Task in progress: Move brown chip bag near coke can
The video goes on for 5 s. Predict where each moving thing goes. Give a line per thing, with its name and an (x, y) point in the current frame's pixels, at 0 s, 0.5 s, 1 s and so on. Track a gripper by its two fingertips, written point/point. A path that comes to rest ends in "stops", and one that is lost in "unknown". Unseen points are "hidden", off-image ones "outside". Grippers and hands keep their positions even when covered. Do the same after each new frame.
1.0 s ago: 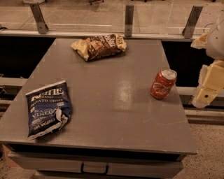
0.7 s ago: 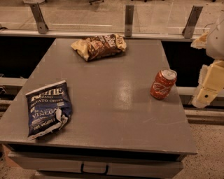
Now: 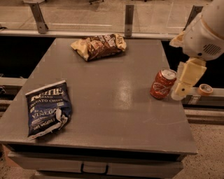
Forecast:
brown chip bag: (99, 47) (99, 47) (99, 47) (99, 47) (99, 47) (99, 47) (99, 47) (99, 47) (98, 47) (97, 42) (99, 30)
robot gripper: (175, 98)/(170, 44) (153, 91)/(148, 41) (140, 86)/(137, 39) (126, 78)/(129, 35) (109, 69)/(118, 34) (97, 62)/(109, 35) (93, 60)/(104, 36) (90, 58)/(99, 39) (92, 56)/(98, 43) (98, 42)/(100, 37) (102, 28)/(104, 24)

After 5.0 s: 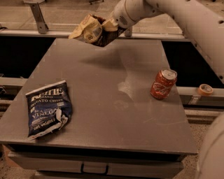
brown chip bag: (99, 30) (102, 33) (113, 38) (124, 44) (131, 49) (136, 53) (141, 56) (144, 62) (143, 74) stops
robot gripper: (102, 28)/(104, 24) (106, 31)/(108, 26) (115, 36)/(118, 31) (125, 42)/(127, 36) (132, 47)/(133, 41) (136, 50)/(137, 44) (141, 53)/(142, 47) (142, 58)/(145, 47) (135, 64)/(147, 41) (135, 62)/(150, 38) (152, 39)/(167, 19)

